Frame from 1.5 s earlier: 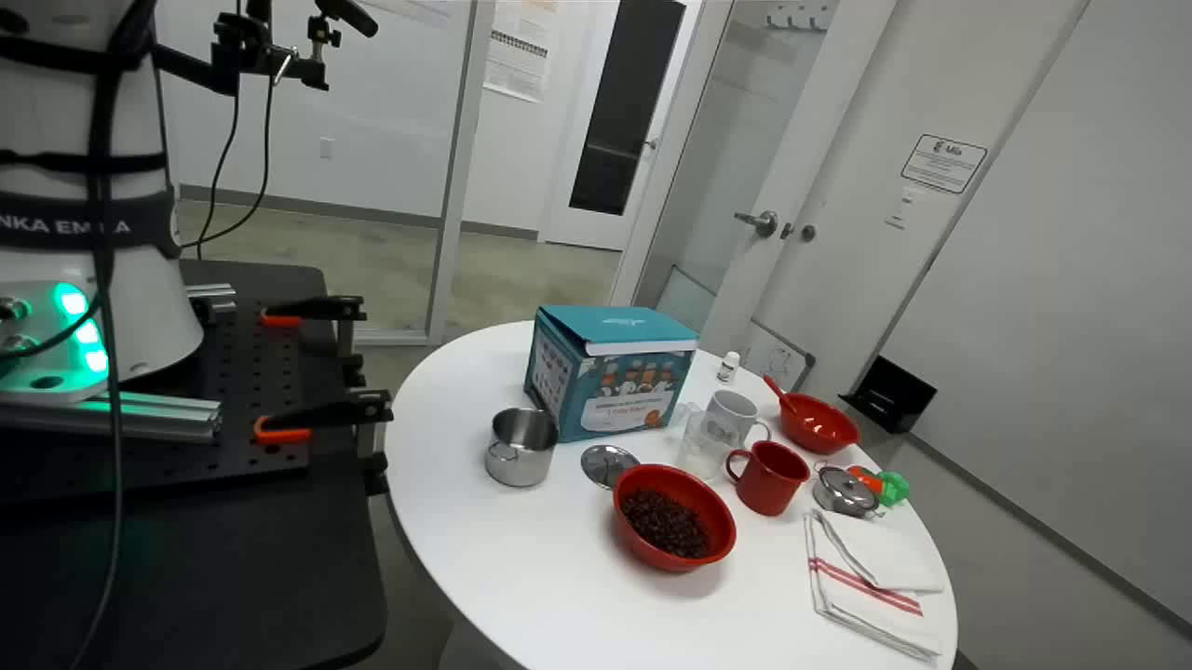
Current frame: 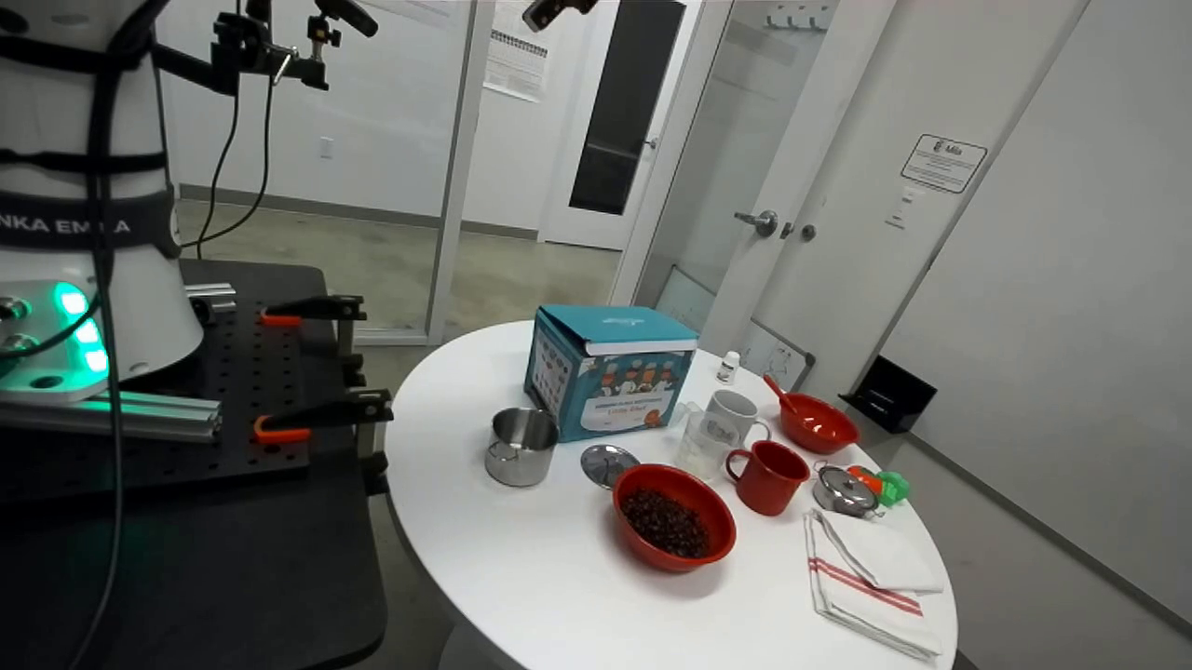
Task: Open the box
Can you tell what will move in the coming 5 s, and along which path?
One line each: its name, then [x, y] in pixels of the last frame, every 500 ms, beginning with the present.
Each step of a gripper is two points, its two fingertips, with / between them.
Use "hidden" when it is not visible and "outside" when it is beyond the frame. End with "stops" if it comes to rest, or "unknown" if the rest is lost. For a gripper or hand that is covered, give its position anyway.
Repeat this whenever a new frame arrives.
gripper: [531, 28]/outside [554, 94]/[531, 40] [555, 106]/[531, 53] [616, 194]/[591, 146] [638, 231]/[613, 186] [653, 245]/[638, 199] [672, 263]/[656, 211] [666, 303]/[651, 250] [659, 336]/[646, 282] [653, 353]/[642, 300] [632, 365]/[624, 313]

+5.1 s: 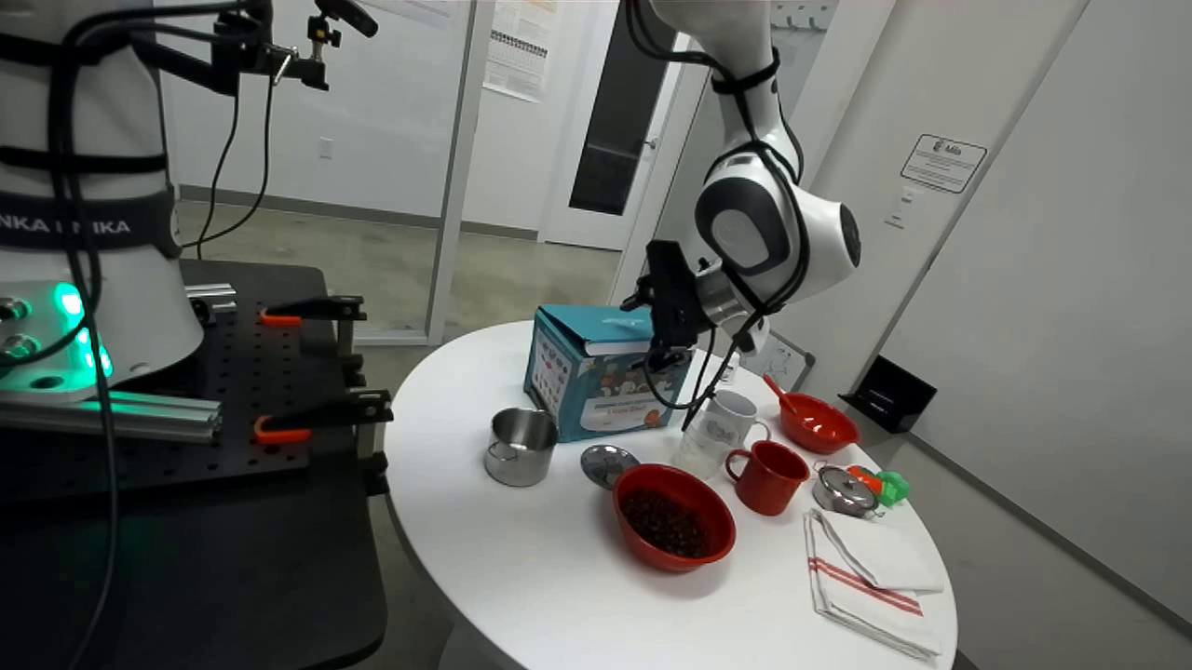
teal cardboard box: [607, 370] [607, 370] [607, 370] [607, 370] [607, 370] [606, 370] [605, 367] [603, 363] [602, 359] [601, 350] [600, 339]
gripper: [630, 366]/[622, 314] [630, 356]/[621, 305] [664, 323]/[651, 271] [675, 312]/[661, 260] [655, 343]/[645, 290] [630, 357]/[623, 305] [618, 352]/[612, 300] [624, 340]/[617, 288] [630, 317]/[621, 265] [619, 291]/[610, 240] [615, 266]/[603, 216]

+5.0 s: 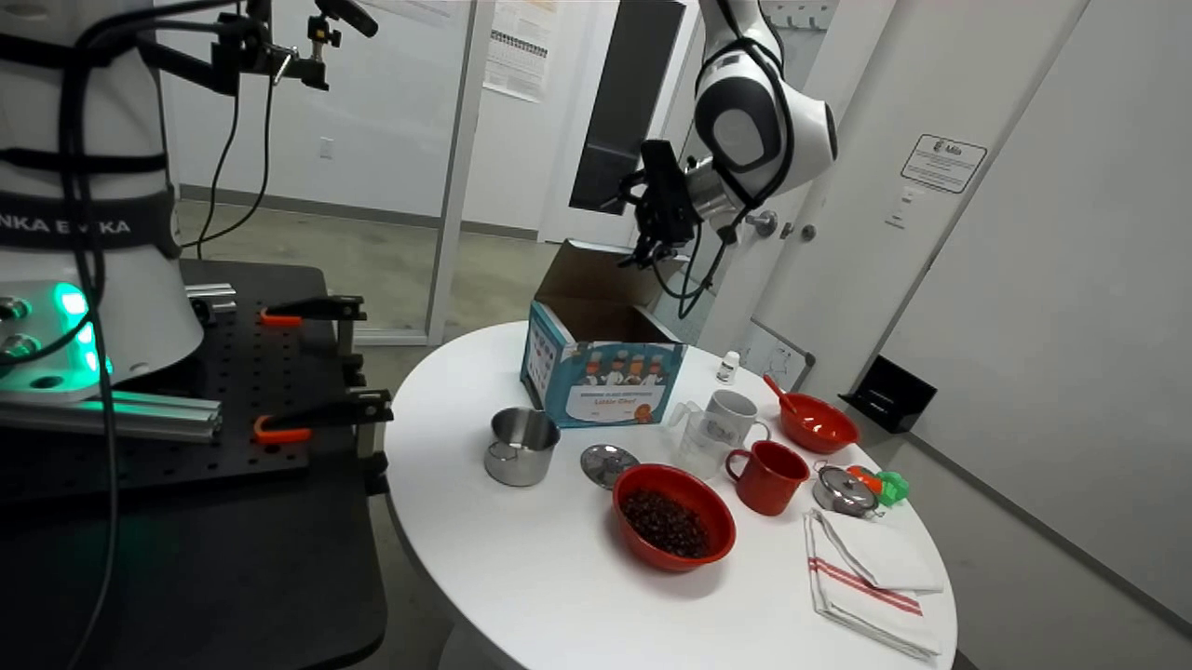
gripper: [615, 266]/[603, 216] [599, 230]/[586, 183] [562, 215]/[549, 173] [567, 234]/[556, 200] [570, 248]/[559, 220] [563, 248]/[552, 221] [542, 260]/[528, 234] [555, 277]/[538, 252] [585, 292]/[566, 271] stops

